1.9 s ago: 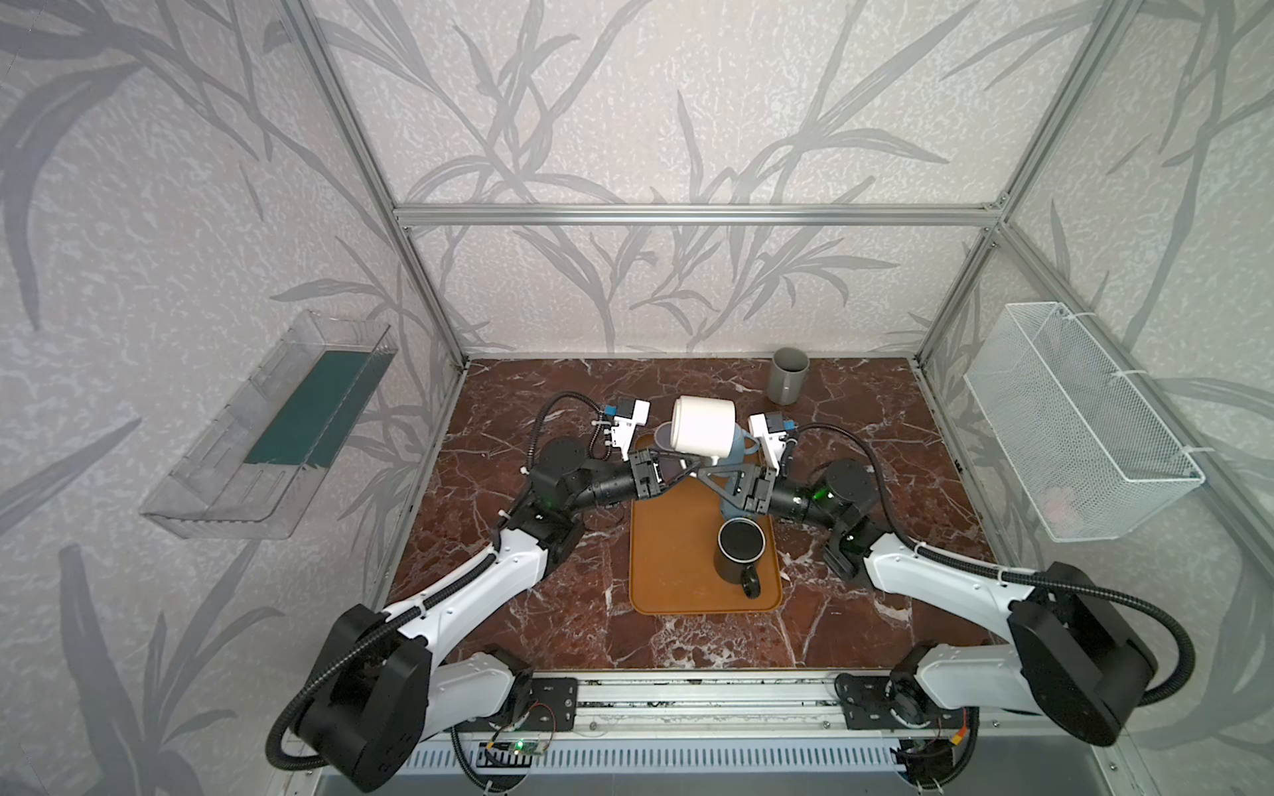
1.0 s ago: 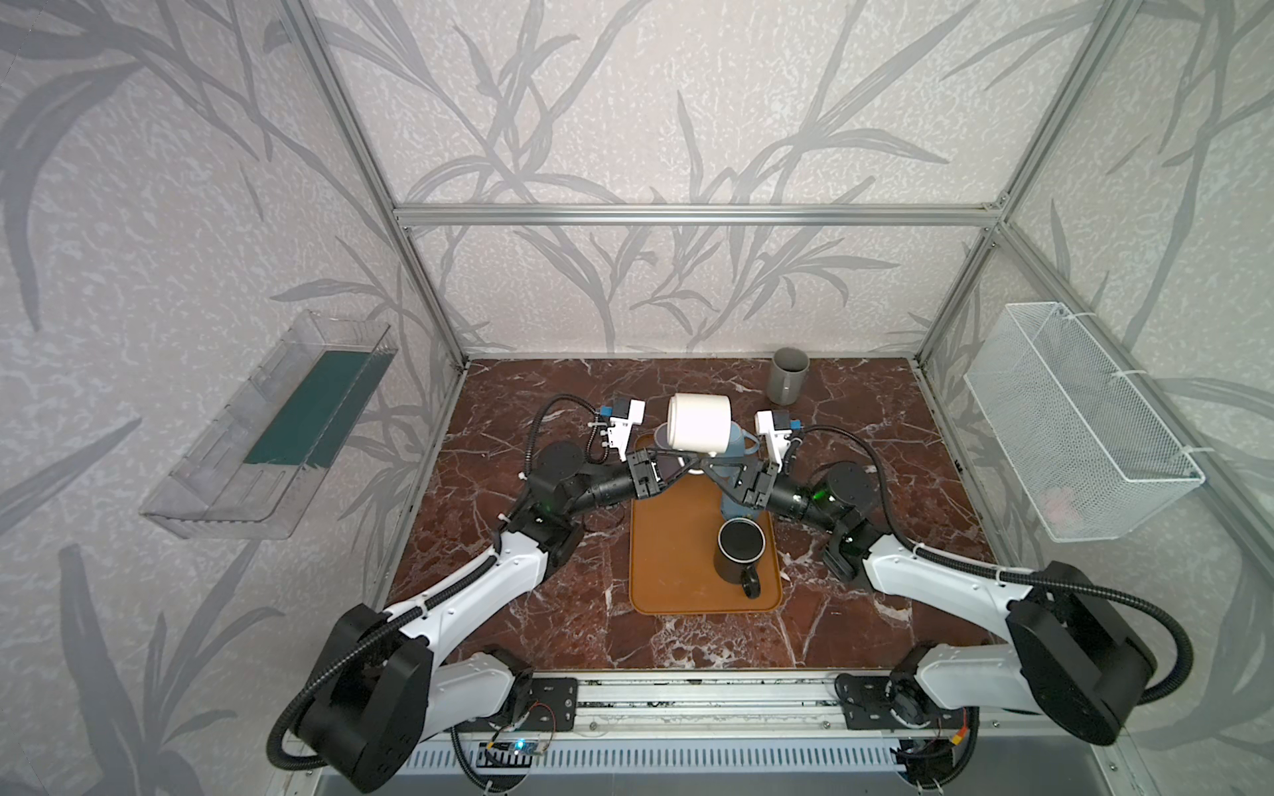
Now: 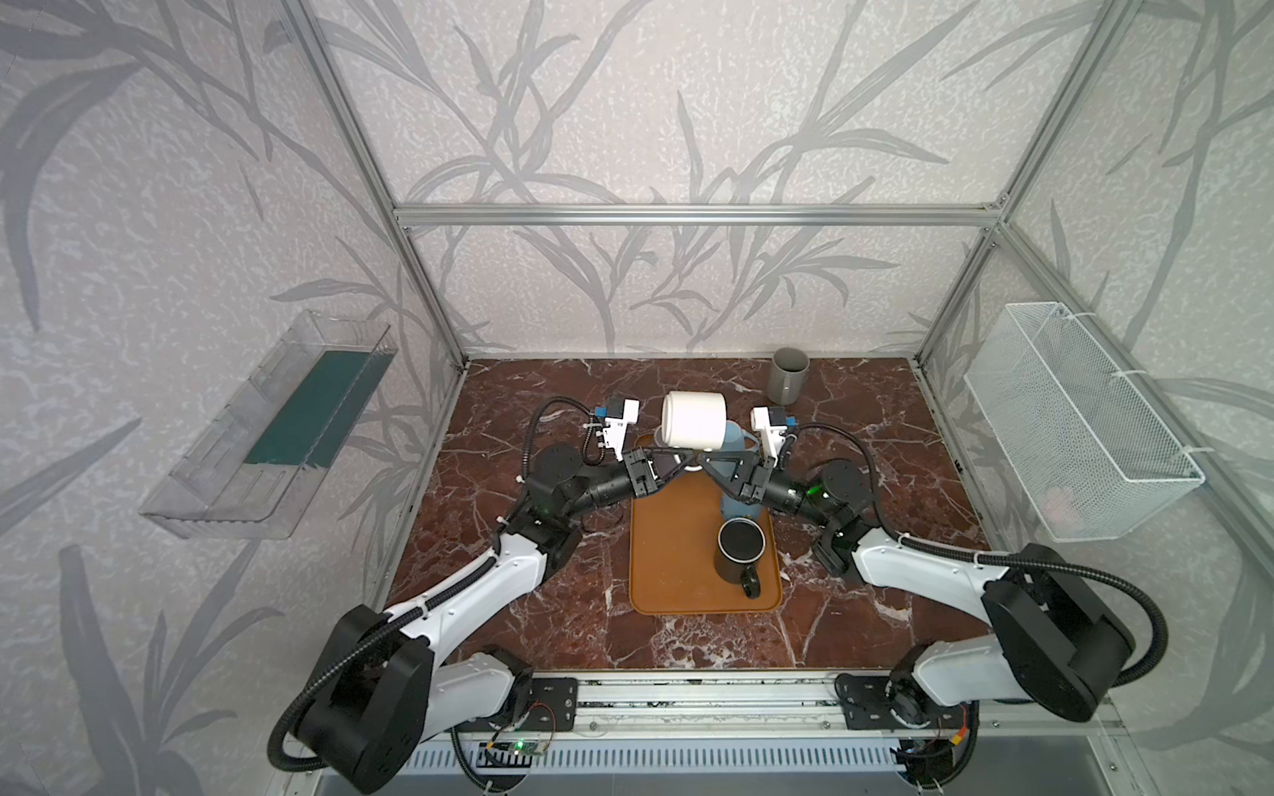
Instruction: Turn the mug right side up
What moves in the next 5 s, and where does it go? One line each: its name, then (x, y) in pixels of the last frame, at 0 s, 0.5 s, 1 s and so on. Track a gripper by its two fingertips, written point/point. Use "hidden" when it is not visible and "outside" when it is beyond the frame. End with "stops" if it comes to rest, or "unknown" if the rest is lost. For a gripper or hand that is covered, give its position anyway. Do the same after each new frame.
white mug with red interior: (693, 422) (688, 433) (678, 458) (669, 471) (666, 480) (661, 497) (654, 513) (648, 520) (646, 516) (651, 498) (669, 459)
robot's left gripper: (692, 457)/(693, 456) (685, 468)/(689, 467) (673, 489)/(680, 487) (665, 508)/(674, 505) (654, 515)/(663, 513) (650, 511)/(660, 508) (647, 510)/(657, 507) (643, 510)/(653, 508) (638, 508)/(648, 505) (618, 489)/(630, 487) (615, 493)/(627, 491)
robot's right gripper: (698, 459)/(697, 460) (697, 469)/(697, 470) (691, 489)/(691, 490) (679, 505)/(679, 506) (675, 513)/(676, 514) (674, 527)/(676, 528) (664, 534)/(666, 534) (658, 539)/(661, 538) (656, 533)/(659, 533) (660, 518)/(663, 517) (680, 475)/(682, 475)

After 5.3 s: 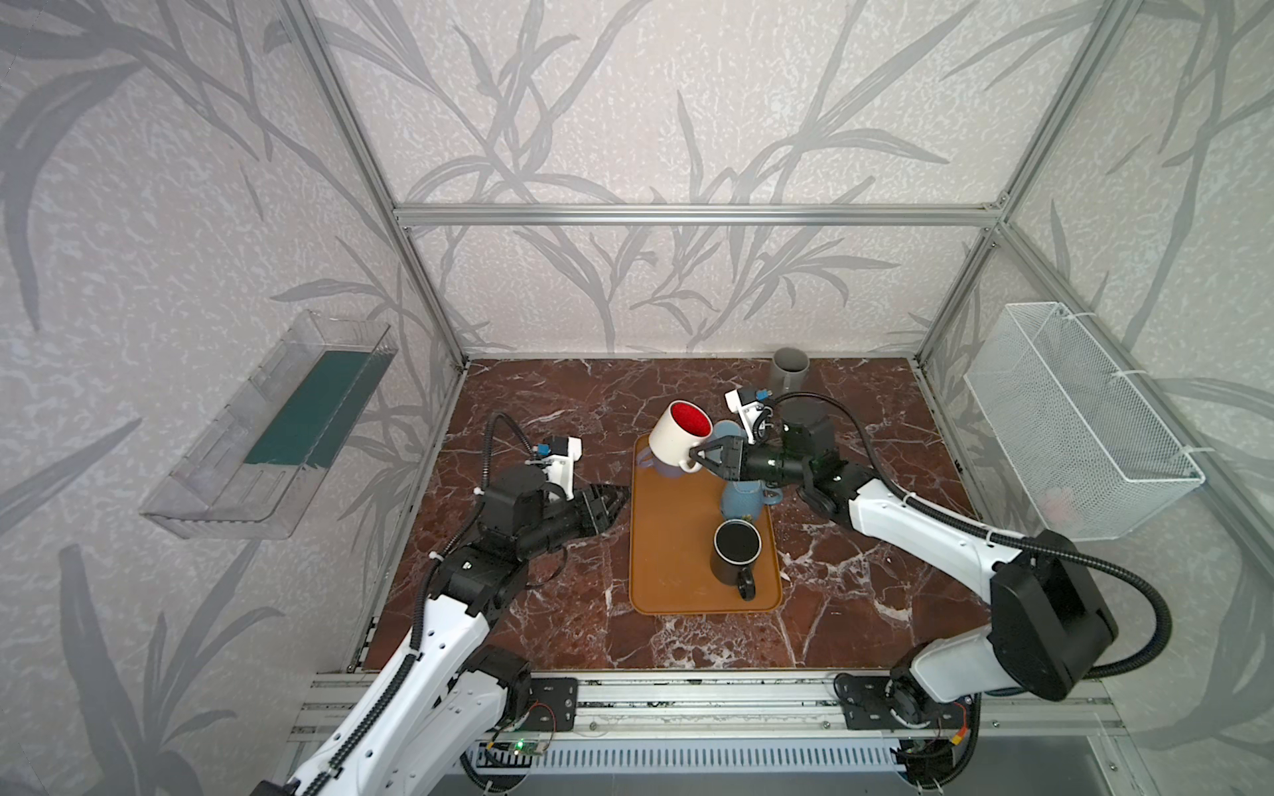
white mug with red interior: (681, 434) (705, 398) (713, 378) (722, 377) (728, 379) stops
robot's right gripper: (691, 452)/(694, 452) (713, 416)/(716, 416) (717, 390)/(720, 390) (724, 387)/(728, 388) (727, 389)/(732, 390) (733, 389)/(737, 389) (735, 390)/(740, 390) (735, 387)/(740, 387) (733, 386)/(743, 386) (734, 373)/(747, 374) (752, 377)/(767, 377)

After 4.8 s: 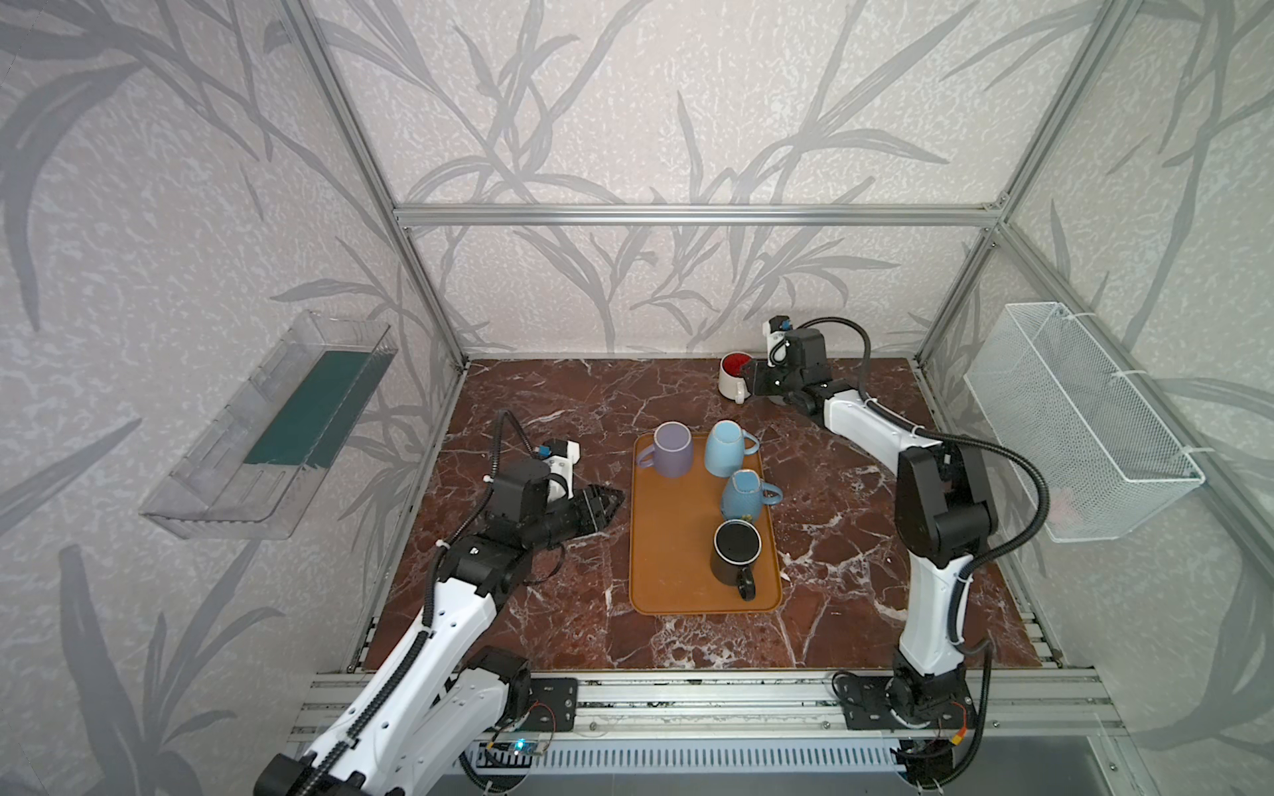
robot's left gripper: (608, 500)/(621, 496) (612, 504)/(624, 499) (623, 482)/(636, 479) (628, 463)/(641, 465) (633, 454)/(646, 460) (642, 451)/(652, 458) (649, 453)/(656, 458) (653, 459)/(658, 463) (653, 458)/(657, 461) (646, 462)/(651, 465) (653, 487)/(658, 489)
robot's right gripper: (742, 367)/(757, 367) (765, 409)/(781, 406) (768, 455)/(785, 451) (772, 459)/(798, 453) (773, 460)/(802, 454) (775, 463)/(805, 457) (777, 464)/(808, 457) (778, 463)/(809, 456) (777, 464)/(807, 457) stops

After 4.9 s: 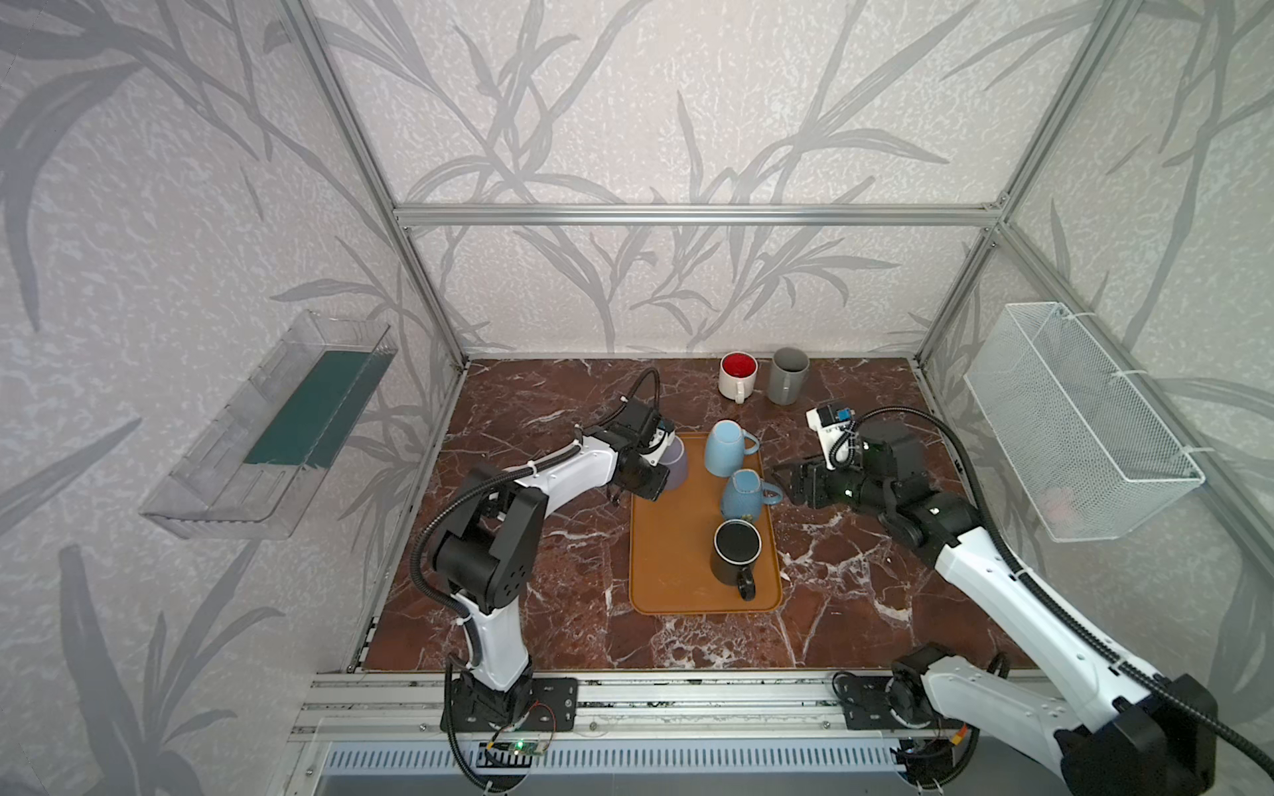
purple mug: (667, 460) (668, 463) (669, 464) (667, 462) (667, 462) (662, 465) (663, 469) (675, 472) (686, 474) (694, 471) (698, 468)
robot's left gripper: (652, 484)/(657, 486) (650, 483)/(659, 486) (649, 479)/(658, 483) (651, 478)/(657, 480) (652, 477)/(657, 479) (647, 478)/(652, 479) (649, 482)/(654, 483) (640, 457)/(644, 458) (641, 425)/(641, 425) (638, 452)/(638, 452) (634, 455)/(643, 455)
robot's right gripper: (772, 469)/(800, 461) (772, 471)/(800, 463) (773, 471)/(801, 463) (774, 470)/(802, 462) (762, 479)/(789, 471) (718, 501)/(741, 488) (716, 500)/(739, 488) (709, 499)/(731, 488) stops

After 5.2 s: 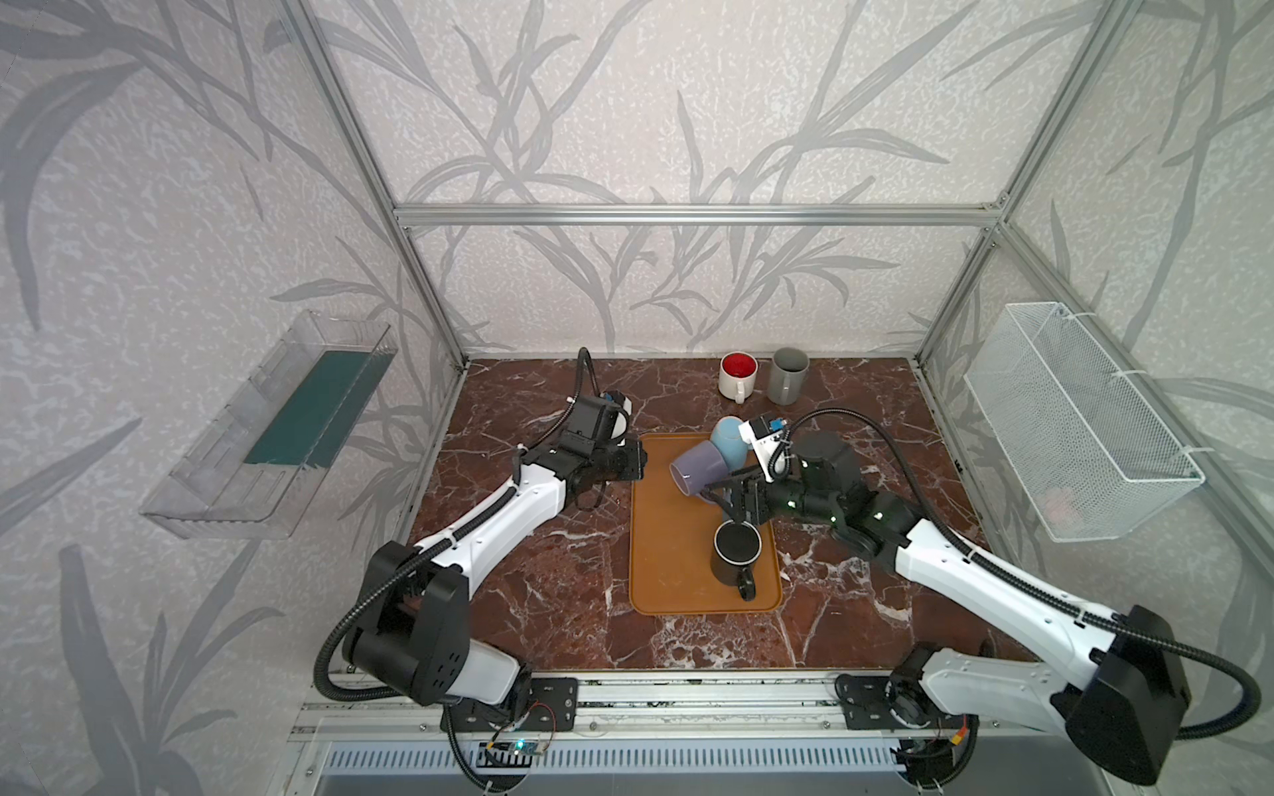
purple mug: (699, 468) (700, 469) (701, 470) (698, 471) (699, 472) (697, 474) (697, 474) (695, 475) (685, 480) (667, 474) (661, 458)
robot's left gripper: (637, 459)/(647, 458) (645, 449)/(677, 453) (660, 440)/(698, 459) (682, 448)/(712, 474) (689, 445)/(716, 472) (687, 457)/(714, 483) (687, 462)/(713, 486) (688, 464)/(712, 485) (670, 472)/(696, 491) (653, 467)/(680, 483) (642, 456)/(670, 471)
robot's right gripper: (707, 488)/(731, 475) (725, 478)/(749, 469) (747, 469)/(771, 461) (754, 469)/(778, 462) (757, 472)/(782, 465) (758, 471)/(783, 464) (758, 472)/(783, 465) (758, 473)/(783, 466) (751, 475)/(775, 468) (730, 481)/(749, 471) (715, 481)/(732, 473)

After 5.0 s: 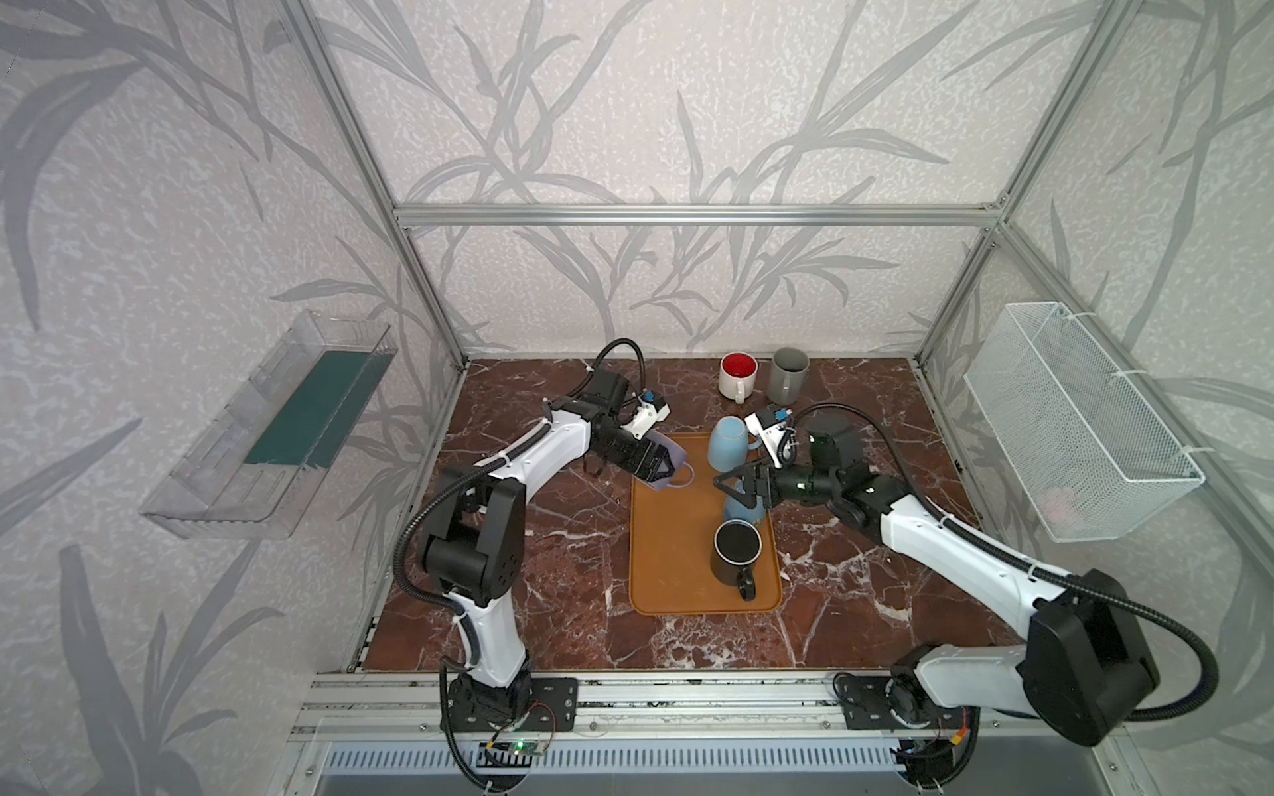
robot's left gripper: (642, 456)/(670, 471) (639, 446)/(667, 461) (641, 447)/(668, 464) (645, 444)/(671, 462) (652, 446)/(676, 466) (655, 448)/(678, 468) (654, 447)/(678, 467) (648, 438)/(674, 458) (650, 435)/(676, 456) (645, 429)/(676, 451) (614, 420)/(654, 437)
robot's right gripper: (715, 481)/(732, 473) (699, 471)/(714, 464) (694, 465)/(708, 458) (692, 466)/(702, 462) (687, 467)/(692, 465) (689, 469)/(691, 468) (688, 468)/(689, 467) (687, 460)/(688, 459) (689, 461)/(691, 460) stops

